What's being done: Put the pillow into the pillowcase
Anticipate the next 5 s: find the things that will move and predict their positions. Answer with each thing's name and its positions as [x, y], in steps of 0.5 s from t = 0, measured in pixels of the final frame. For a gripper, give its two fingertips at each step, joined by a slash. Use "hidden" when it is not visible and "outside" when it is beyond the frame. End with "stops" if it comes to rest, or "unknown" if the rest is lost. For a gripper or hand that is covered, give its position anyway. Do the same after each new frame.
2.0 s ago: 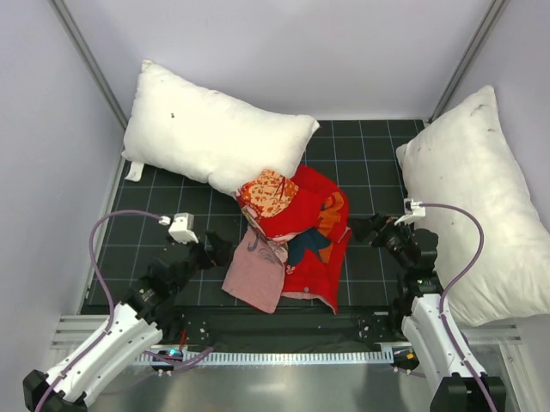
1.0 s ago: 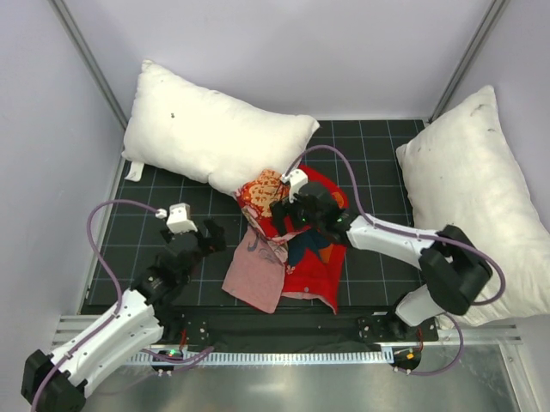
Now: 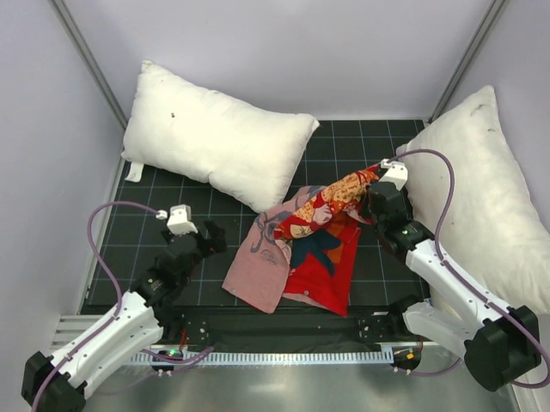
red patterned pillowcase: [302, 244] [314, 244] [314, 245] [314, 245] [316, 243] [316, 242] [316, 241] [317, 241] [318, 240] [321, 236] [295, 224]
robot's left gripper: [194, 234]/[222, 229] [201, 236]/[229, 230] [248, 191]/[271, 181] [244, 178]/[270, 171] [258, 246]/[286, 256] [265, 260]/[290, 273] [291, 267]/[291, 267] [276, 252]/[301, 263] [286, 262]/[299, 269] [267, 244]/[267, 245] [176, 184]/[177, 184]
robot's right gripper: [366, 198]/[369, 199] [386, 188]/[388, 189] [379, 196]/[382, 197] [378, 199]/[381, 199] [379, 185]/[383, 186] [380, 183]/[383, 184] [384, 184]/[387, 184] [386, 184]/[389, 185] [384, 185]/[387, 186] [388, 185]/[391, 186] [424, 172]/[428, 173]

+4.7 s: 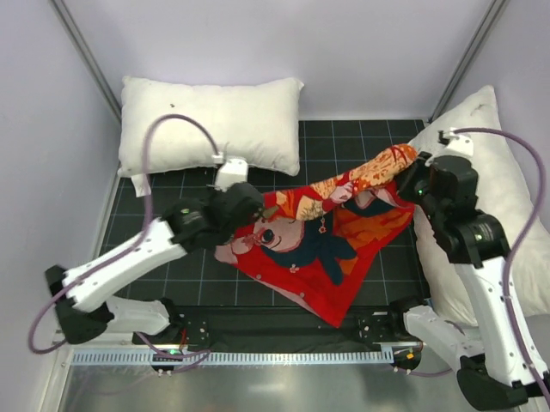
white pillow with tag: [211, 127] [211, 127] [211, 127] [211, 127] [211, 127] [211, 127] [211, 127] [204, 126] [174, 124] [158, 144] [146, 201]
red patterned pillowcase: [323, 232] [277, 219] [294, 239] [304, 234] stops
robot's left gripper: [229, 207]/[230, 208] [153, 176]/[154, 176] [209, 177]/[209, 177] [253, 147]/[273, 150] [198, 158]/[233, 155] [202, 214]/[228, 202] [219, 174]/[242, 160] [242, 142]/[243, 141] [160, 115]/[161, 114] [149, 151]/[150, 150] [154, 184]/[155, 183]
robot's right gripper: [399, 175]/[402, 176] [421, 186]/[424, 186] [394, 204]/[397, 205] [401, 168]/[428, 184] [323, 182]/[345, 184] [284, 192]/[304, 197] [276, 172]/[294, 178] [281, 167]/[298, 173] [277, 170]/[293, 174] [269, 174]/[287, 179] [266, 182]/[282, 187]

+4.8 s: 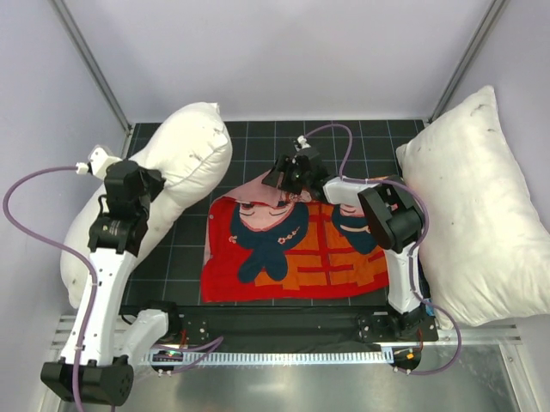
white pillow with tag: [145, 198] [146, 206] [146, 213] [145, 216] [143, 217] [139, 222] [137, 222] [135, 222] [133, 224] [138, 226] [146, 228]
robot's left gripper: [154, 173]/[154, 172] [156, 188]/[157, 187] [158, 194]/[159, 193] [153, 199]/[154, 198] [146, 203]/[147, 202] [137, 213]/[138, 212] [134, 215]/[135, 214] [131, 215]/[132, 215] [131, 216]/[132, 215] [144, 214]/[145, 213] [167, 216]/[169, 214]
robot's right gripper: [264, 182]/[279, 187] [271, 184]/[288, 190] [261, 177]/[267, 179] [240, 124]/[252, 131] [264, 170]/[280, 173] [227, 232]/[244, 229] [221, 236]/[235, 232] [218, 235]/[234, 231] [218, 239]/[224, 238] [251, 239]/[252, 239] [299, 239]/[300, 239]

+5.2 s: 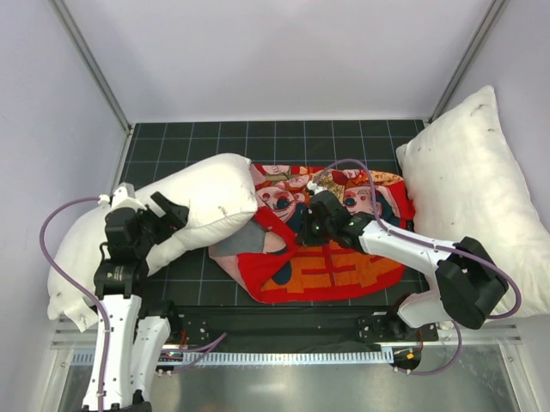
white pillow with tag: [149, 229] [173, 234] [170, 239] [170, 241] [170, 240] [169, 243] [177, 245] [177, 245] [179, 246] [182, 246] [187, 246]
red patterned pillowcase: [315, 233] [315, 233] [315, 233] [315, 233] [317, 233] [323, 235] [330, 238] [330, 239] [333, 239] [339, 238] [343, 236]
robot's left gripper: [162, 223]/[185, 208] [120, 187]/[149, 167] [203, 197]/[233, 189] [235, 210]/[261, 208] [229, 211]/[238, 210] [241, 221]/[248, 221] [250, 243]/[255, 244] [251, 242]/[255, 243] [253, 242]/[257, 243] [265, 245]/[268, 246] [277, 250]/[279, 251]
robot's right gripper: [297, 241]/[298, 241] [296, 238]/[298, 238] [297, 236]/[299, 236] [297, 235]/[299, 235] [286, 231]/[287, 231] [274, 217]/[275, 217] [283, 214]/[303, 213] [281, 236]/[302, 230] [303, 227]/[304, 226] [298, 202]/[299, 202] [292, 193]/[294, 193]

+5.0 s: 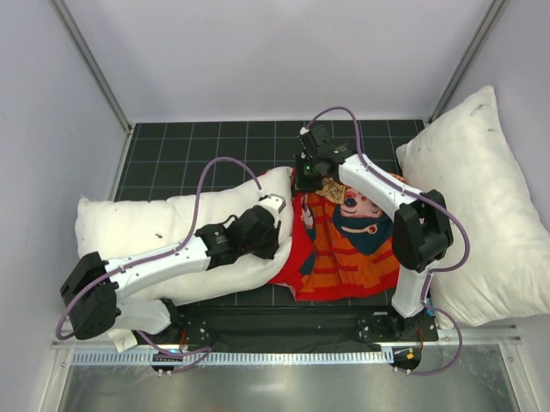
white pillow with tag: [187, 246] [187, 246] [182, 238] [181, 237] [184, 236] [190, 242] [199, 243] [207, 246] [225, 251] [225, 252] [221, 252]
red patterned pillowcase: [343, 236] [344, 236] [338, 231] [338, 231] [339, 231] [342, 233] [345, 233] [350, 235] [355, 254] [355, 259] [353, 259]
robot's left gripper: [276, 249]/[279, 250] [270, 245]/[285, 253] [224, 208]/[256, 213] [222, 174]/[254, 175] [244, 191]/[257, 189] [257, 202]/[266, 202] [263, 207]/[271, 208] [275, 220]/[283, 222] [297, 246]/[304, 250] [278, 232]/[289, 235] [276, 234]/[286, 236]
robot's right gripper: [293, 192]/[294, 192] [290, 187]/[291, 187] [284, 167]/[285, 168] [283, 167]/[284, 168] [286, 171]/[287, 172] [285, 180]/[286, 181] [291, 182]/[293, 182] [298, 176]/[301, 177] [296, 131]/[300, 132] [323, 188]/[347, 191] [327, 218]/[346, 221]

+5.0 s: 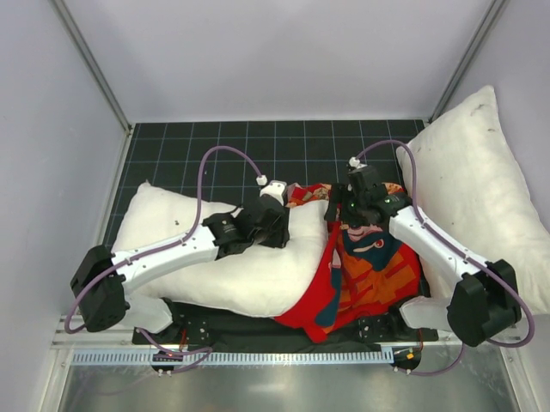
white pillow with tag: [221, 252] [218, 252] [214, 255] [215, 254] [193, 251] [188, 251] [188, 251] [168, 255] [155, 258] [154, 258] [149, 256]
red patterned pillowcase: [353, 259] [353, 259] [353, 257] [352, 258] [338, 240] [334, 241] [333, 242] [324, 243] [316, 245] stops
robot's left gripper: [276, 234]/[286, 236] [277, 238]/[286, 240] [278, 239]/[286, 242] [279, 237]/[288, 240] [239, 212]/[254, 211] [202, 207]/[232, 202] [194, 205]/[224, 198] [160, 208]/[191, 195] [156, 220]/[186, 205] [180, 242]/[205, 229] [199, 219]/[200, 219]
robot's right gripper: [326, 218]/[347, 220] [335, 211]/[336, 211] [320, 184]/[321, 184] [282, 196]/[283, 196] [266, 159]/[267, 159] [250, 164]/[266, 166] [257, 201]/[268, 198] [225, 205]/[226, 205] [231, 223]/[248, 218] [243, 244]/[254, 240] [235, 217]/[236, 217]

